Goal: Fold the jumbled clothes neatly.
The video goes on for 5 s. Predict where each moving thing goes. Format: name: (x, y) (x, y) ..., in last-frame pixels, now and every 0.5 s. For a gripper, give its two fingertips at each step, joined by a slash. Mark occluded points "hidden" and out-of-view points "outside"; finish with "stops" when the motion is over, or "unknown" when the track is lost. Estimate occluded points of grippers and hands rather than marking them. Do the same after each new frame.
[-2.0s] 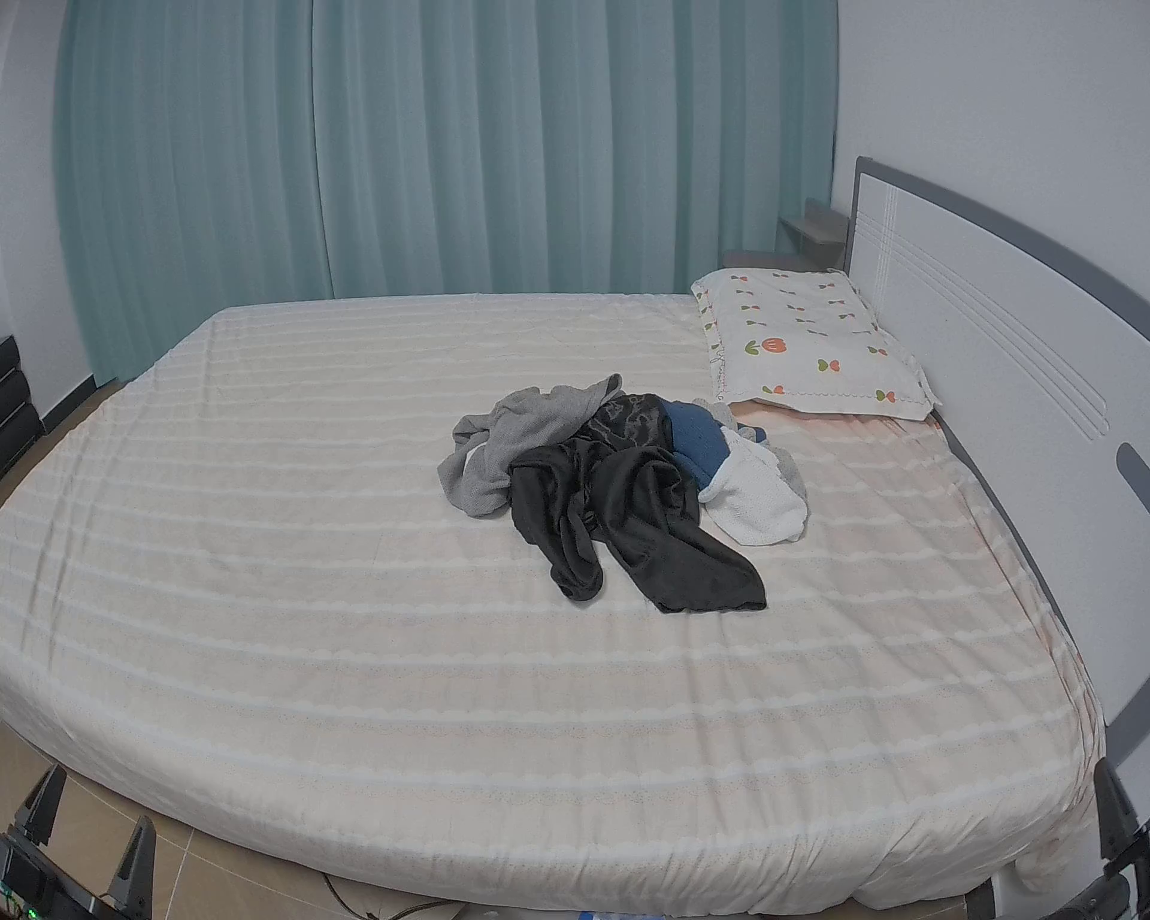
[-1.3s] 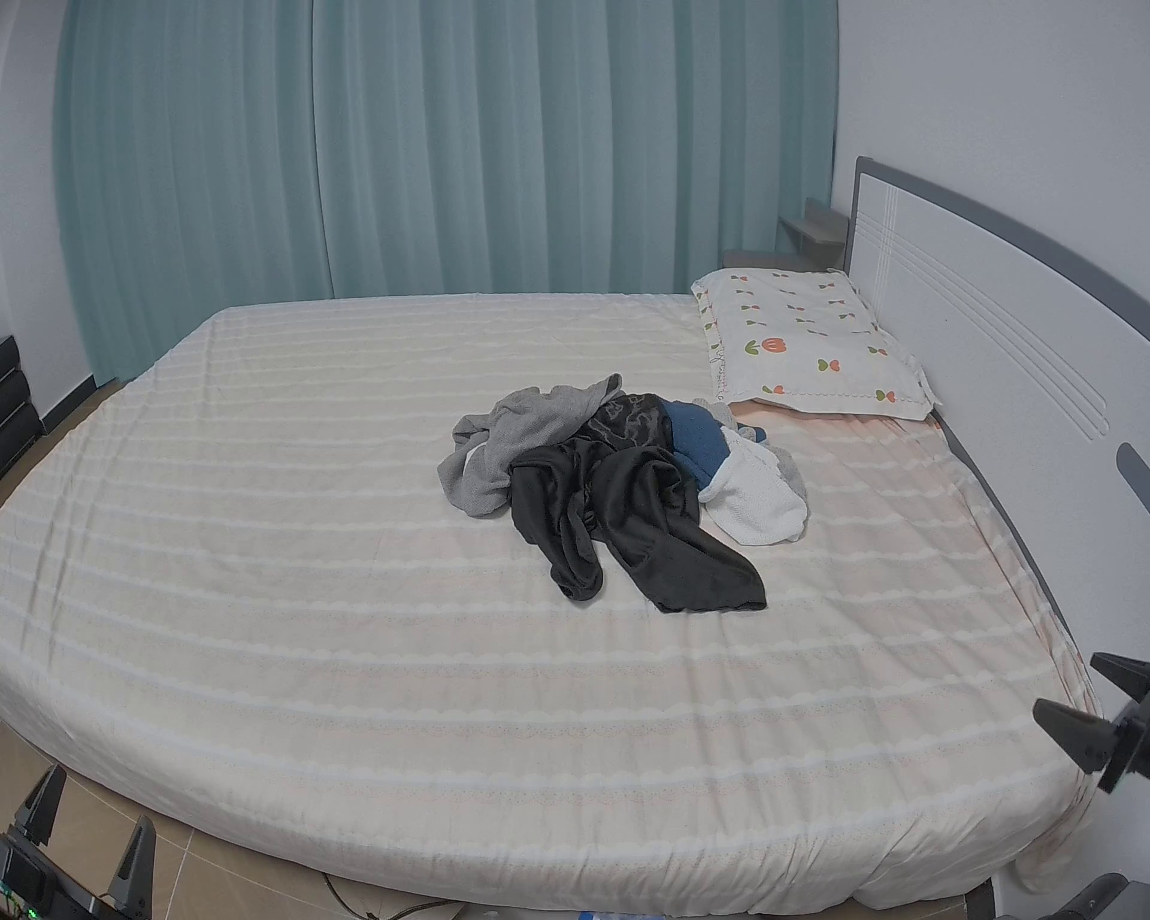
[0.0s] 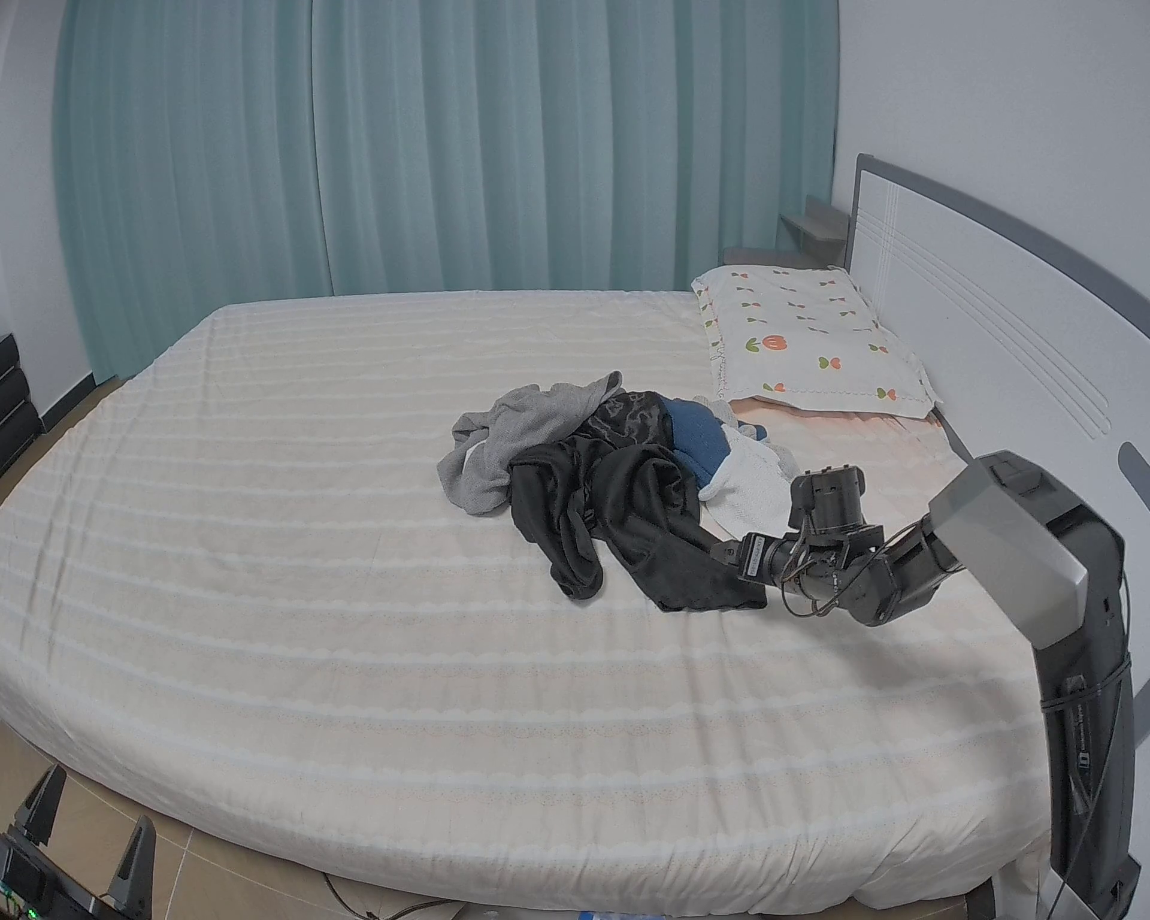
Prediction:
black T-shirt: (629, 516) (629, 516) (632, 518) (640, 524) (652, 529) (666, 534) (677, 537) (676, 537) (675, 536) (679, 528) (688, 520)
robot's left gripper: (63, 770)/(147, 819) (63, 770)/(147, 819) (63, 770)/(147, 819) (64, 770)/(147, 819) (64, 770)/(147, 819) (61, 766)/(147, 819) (23, 689)/(87, 744) (182, 666)/(261, 709) (343, 673)/(432, 695) (483, 630)/(576, 639) (540, 601)/(625, 600)
robot's right gripper: (718, 543)/(782, 559) (701, 563)/(755, 578) (733, 578)/(736, 579) (760, 578)/(763, 581) (775, 498)/(778, 501) (803, 413)/(806, 416) (803, 388)/(805, 391) (799, 387)/(801, 390) (791, 385)/(793, 389) (799, 356)/(802, 359) (812, 324)/(814, 327)

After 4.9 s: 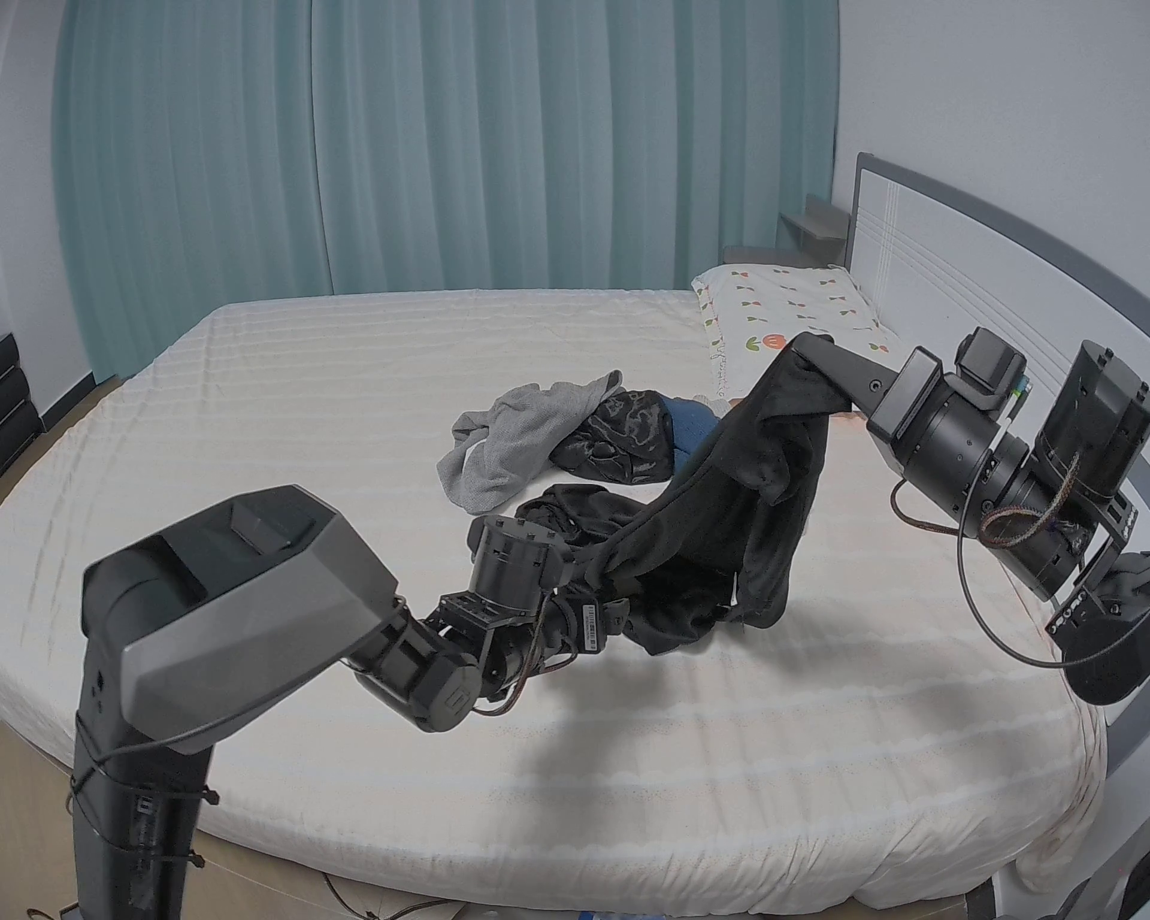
black T-shirt: (686, 521) (695, 516) (698, 529) (686, 528) (653, 565) (630, 609) (617, 609) (612, 605) (618, 606) (635, 615) (648, 624)
robot's left gripper: (533, 604)/(619, 605) (555, 583)/(634, 575) (539, 589)/(544, 588) (467, 518)/(473, 515) (431, 508)/(438, 504) (451, 599)/(458, 596) (445, 620)/(452, 616) (441, 616)/(448, 613) (439, 610)/(445, 607) (436, 605)/(442, 602) (429, 594)/(435, 591)
robot's right gripper: (810, 330)/(812, 333) (820, 306)/(822, 309) (838, 320)/(840, 323) (823, 349)/(826, 352) (808, 394)/(810, 397) (778, 494)/(781, 496) (762, 514)/(765, 516) (763, 520)/(767, 522) (765, 521)/(768, 523) (767, 516)/(771, 518) (770, 506)/(773, 508)

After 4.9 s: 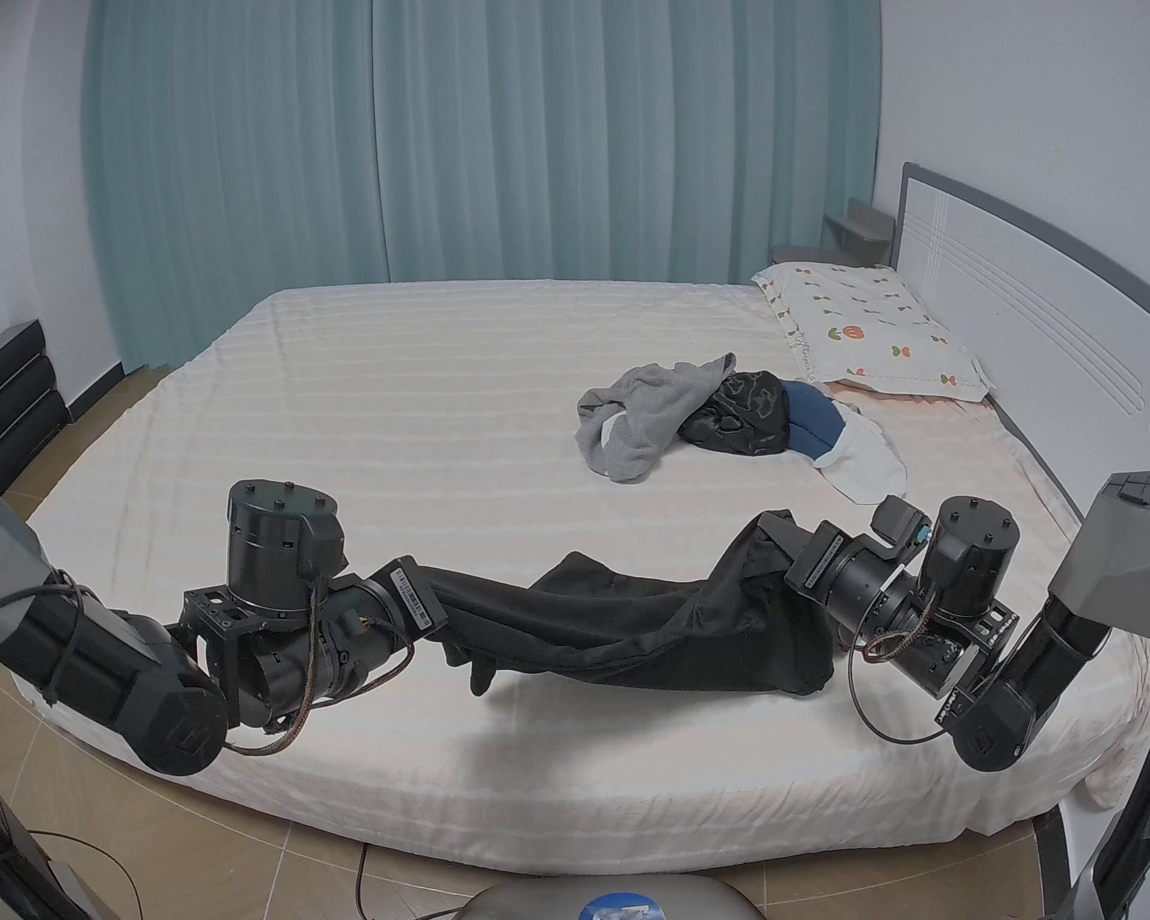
black T-shirt: (647, 623) (650, 627) (652, 627) (655, 627) (657, 629) (658, 618) (657, 578) (659, 514) (669, 441) (662, 505) (655, 567)
robot's left gripper: (430, 597)/(436, 593) (421, 585)/(427, 582) (417, 580)/(423, 576) (415, 575)/(421, 570) (415, 574)/(421, 570) (416, 574)/(421, 570) (395, 542)/(400, 537) (370, 485)/(375, 480) (373, 375)/(379, 368) (443, 404)/(448, 400) (468, 456)/(473, 452)
robot's right gripper: (769, 510)/(773, 512) (775, 492)/(778, 494) (778, 486)/(781, 488) (783, 480)/(785, 482) (785, 475)/(788, 477) (791, 468)/(794, 470) (827, 414)/(829, 417) (930, 277)/(932, 282) (946, 152)/(948, 157) (872, 242)/(875, 246) (836, 315)/(839, 318)

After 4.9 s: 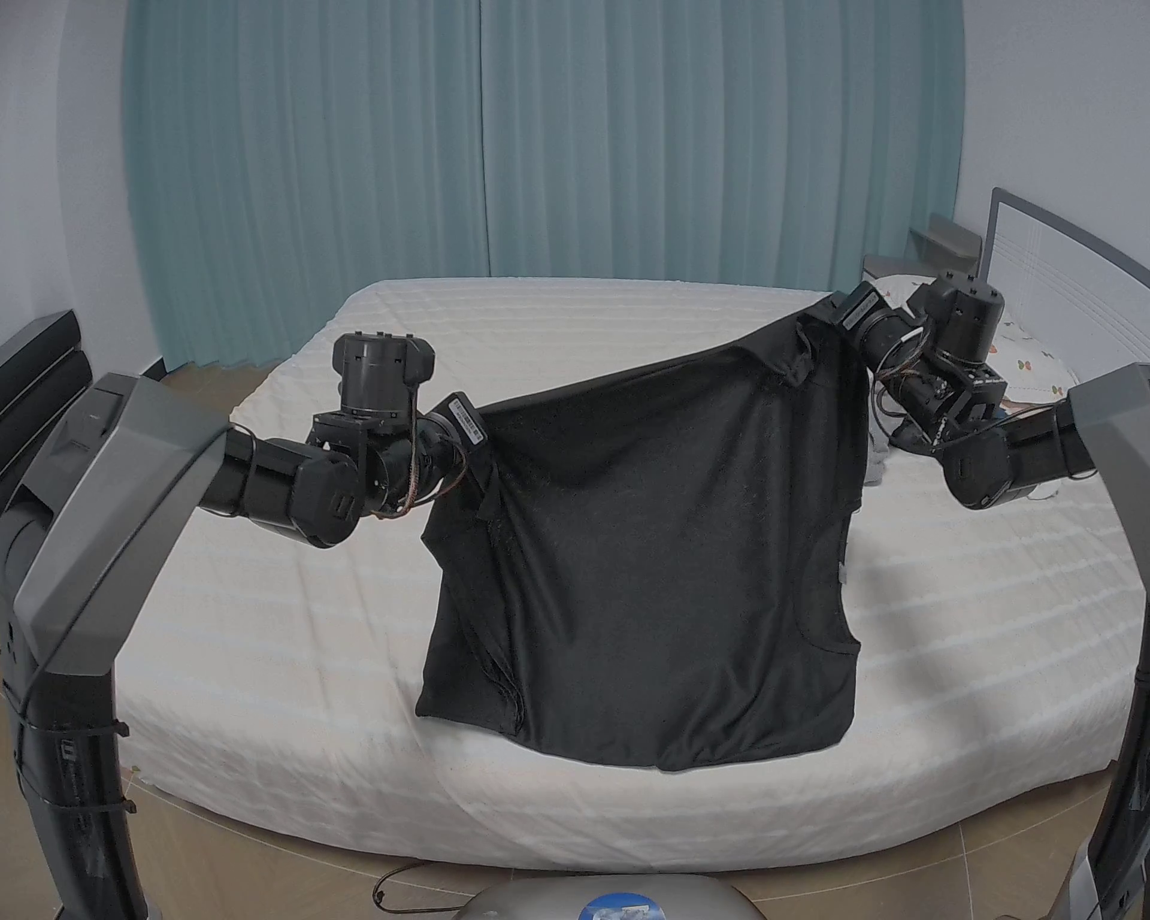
black T-shirt: (656, 557) (650, 608) (646, 641) (645, 647) (646, 664) (647, 684) stops
robot's left gripper: (463, 441)/(468, 437) (478, 498)/(492, 488) (437, 593)/(501, 551) (405, 608)/(465, 556) (369, 656)/(426, 592) (372, 658)/(426, 590) (371, 669)/(425, 601) (370, 670)/(422, 602) (367, 667)/(418, 601) stops
robot's right gripper: (844, 295)/(846, 298) (811, 395)/(814, 398) (781, 474)/(831, 513) (828, 467)/(868, 518) (808, 509)/(851, 563) (787, 512)/(833, 565) (755, 528)/(804, 577) (742, 507)/(792, 552) (761, 399)/(806, 441) (747, 482)/(796, 519) (722, 525)/(773, 565)

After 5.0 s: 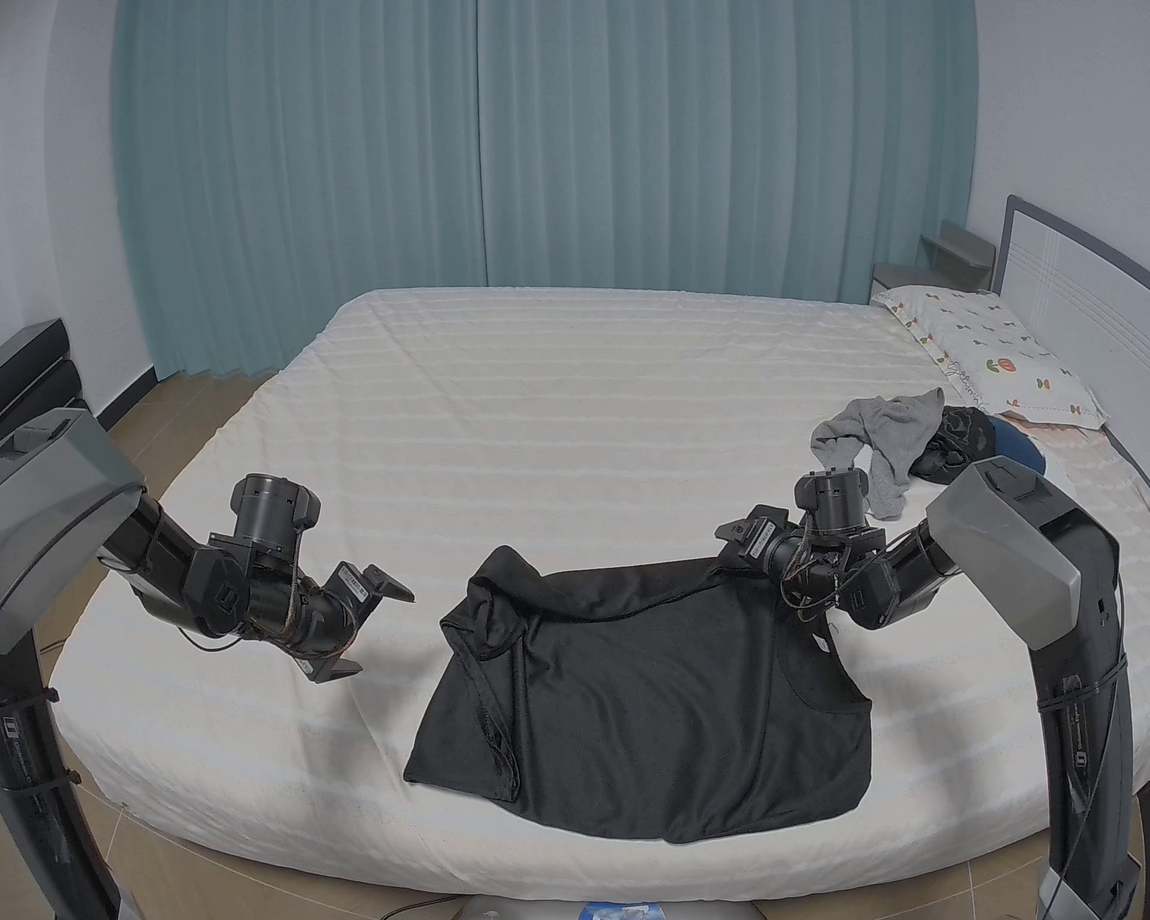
robot's left gripper: (361, 667)/(411, 600) (358, 665)/(407, 598) (358, 665)/(407, 598) (357, 666)/(406, 599) (357, 670)/(406, 603) (358, 666)/(407, 599) (359, 664)/(407, 597) (360, 662)/(408, 595) (377, 654)/(428, 589) (440, 645)/(503, 597) (464, 651)/(495, 632)
robot's right gripper: (722, 525)/(773, 565) (739, 539)/(746, 544) (735, 455)/(738, 458) (720, 502)/(771, 545) (724, 523)/(774, 565) (746, 496)/(748, 498) (738, 436)/(740, 438) (707, 463)/(756, 485) (728, 493)/(780, 529) (793, 517)/(830, 572) (803, 518)/(838, 576)

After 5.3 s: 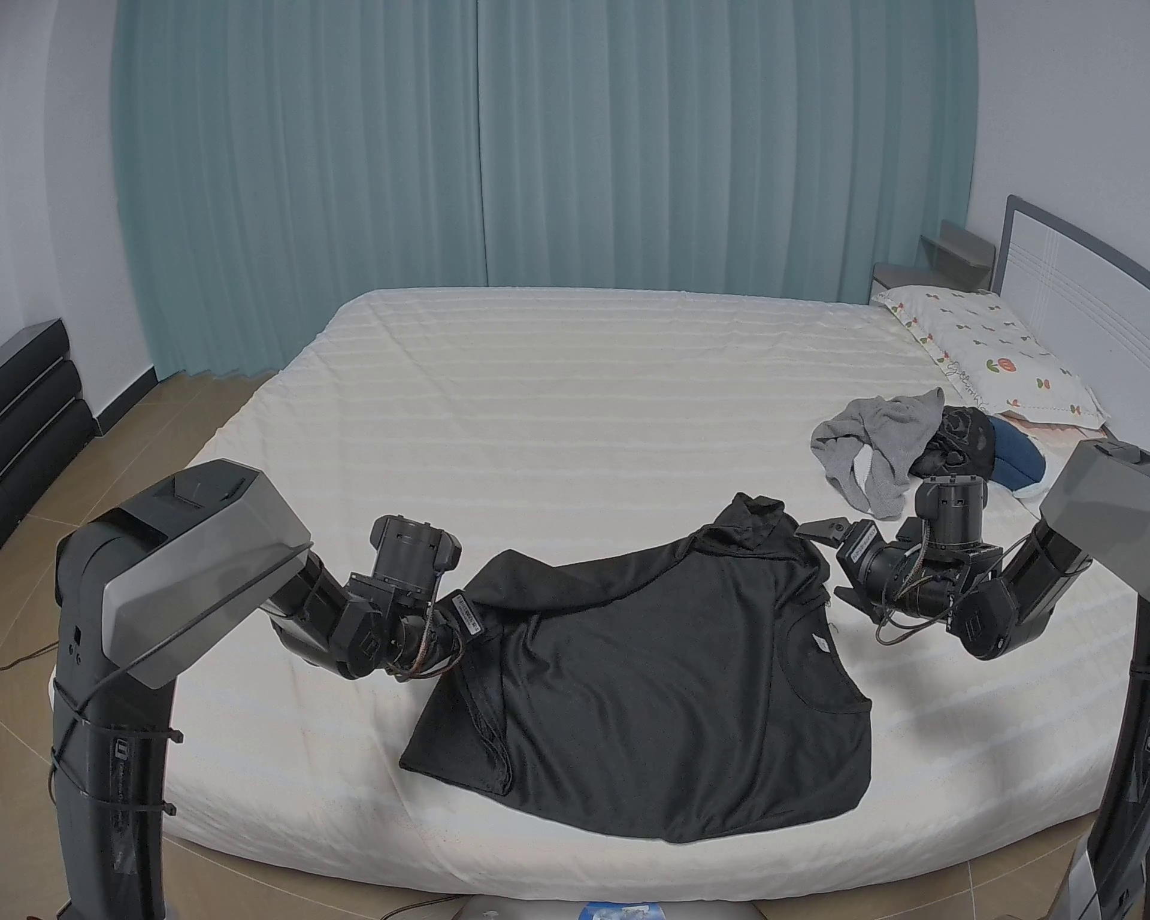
black T-shirt: (656, 677) (647, 676) (636, 668) stops
robot's left gripper: (456, 639)/(460, 636) (428, 606)/(432, 602) (404, 594)/(406, 589) (401, 598)/(404, 593) (401, 608)/(404, 604) (382, 639)/(432, 582) (379, 594)/(428, 538) (381, 519)/(428, 467) (378, 555)/(425, 508) (403, 559)/(445, 519) (397, 494)/(399, 491)
robot's right gripper: (803, 525)/(838, 582) (794, 580)/(840, 626) (793, 636)/(847, 669) (801, 684)/(850, 700) (848, 710)/(851, 711) (867, 711)/(870, 711) (867, 709)/(870, 709) (865, 712)/(868, 713) stops

